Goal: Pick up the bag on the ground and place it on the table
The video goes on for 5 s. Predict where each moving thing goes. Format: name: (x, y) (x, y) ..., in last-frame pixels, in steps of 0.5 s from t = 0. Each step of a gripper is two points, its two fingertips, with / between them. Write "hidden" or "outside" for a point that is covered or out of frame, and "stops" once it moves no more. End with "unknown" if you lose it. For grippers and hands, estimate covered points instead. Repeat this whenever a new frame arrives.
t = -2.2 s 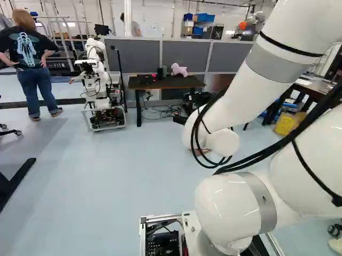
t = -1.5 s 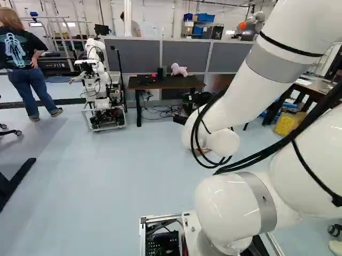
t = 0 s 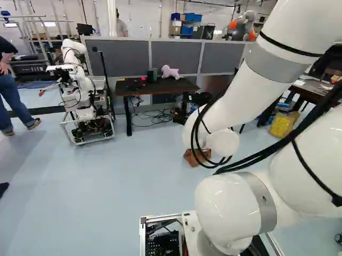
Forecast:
brown paper bag: (198, 153) (190, 157) (183, 162) (178, 167) (176, 173) (177, 179) stops
robot's right gripper: (177, 115)/(200, 114) (177, 115)/(200, 114) (177, 115)/(200, 114) (177, 115)/(200, 114) (177, 115)/(200, 114) (177, 115)/(200, 114) (176, 113)/(199, 113) (175, 115)/(197, 115) (174, 122)/(195, 121) (173, 129)/(193, 128) (172, 135)/(192, 134)

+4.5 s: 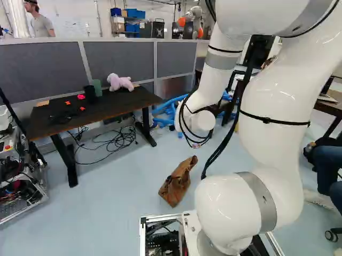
robot's right gripper: (173, 129)/(193, 128) (172, 135)/(192, 134) (173, 140)/(192, 140) (173, 146)/(192, 146) (173, 153)/(192, 154) (174, 157)/(193, 158) (175, 159)/(193, 161) (175, 161)/(192, 163) (175, 163)/(192, 169) (176, 166)/(191, 175) (175, 171)/(190, 180)

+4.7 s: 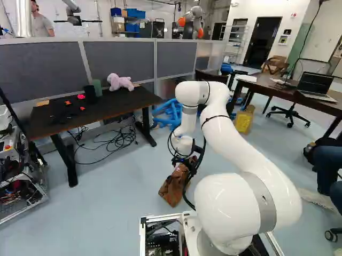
robot's right gripper: (176, 168)/(191, 177) (175, 172)/(190, 182) (175, 175)/(189, 184) (177, 178)/(186, 185) (181, 182)/(182, 182) (182, 180)/(182, 180) (182, 177)/(183, 178) (182, 174)/(183, 175) (182, 171)/(183, 172) (181, 168)/(182, 169) (180, 168)/(181, 169)

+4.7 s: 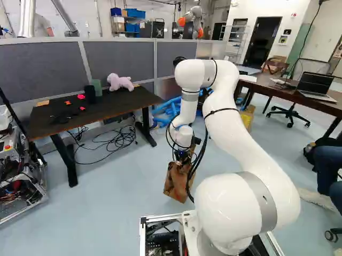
brown paper bag: (180, 180) (180, 183) (180, 185) (181, 185) (182, 185) (183, 183) (184, 179) (186, 175) (191, 168) (196, 160) (204, 152)
robot's right gripper: (181, 168)/(181, 168) (180, 169)/(181, 169) (181, 170)/(182, 171) (182, 171)/(183, 172) (183, 168)/(184, 168) (185, 167)/(186, 167) (188, 164)/(188, 164) (189, 158)/(190, 159) (193, 152)/(194, 152) (197, 146)/(198, 146) (203, 139)/(204, 139)

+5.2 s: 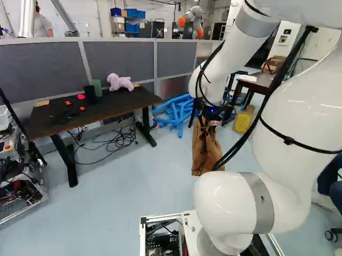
brown paper bag: (207, 149) (213, 141) (212, 132) (208, 125) (205, 118) (204, 114) (204, 108) (202, 105) stops
robot's right gripper: (205, 137)/(206, 137) (212, 129)/(212, 129) (211, 121)/(212, 120) (208, 114)/(209, 114) (204, 107)/(205, 107) (203, 102)/(204, 103) (203, 98)/(203, 98) (200, 94)/(200, 94) stops

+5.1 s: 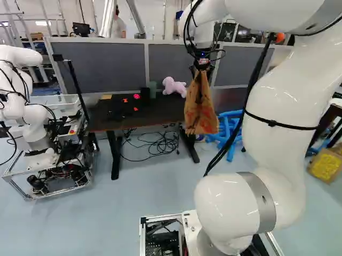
brown paper bag: (201, 105) (201, 105) (202, 105) (202, 104) (202, 104) (201, 102) (200, 100) (197, 102) (193, 104) (191, 105) (190, 107)
robot's right gripper: (200, 94)/(200, 94) (200, 94)/(200, 94) (200, 94)/(200, 94) (200, 94)/(200, 94) (200, 94)/(201, 94) (200, 92)/(201, 92) (199, 90)/(200, 90) (197, 92)/(197, 93) (193, 94)/(194, 95) (190, 95)/(191, 95) (189, 99)/(190, 99)

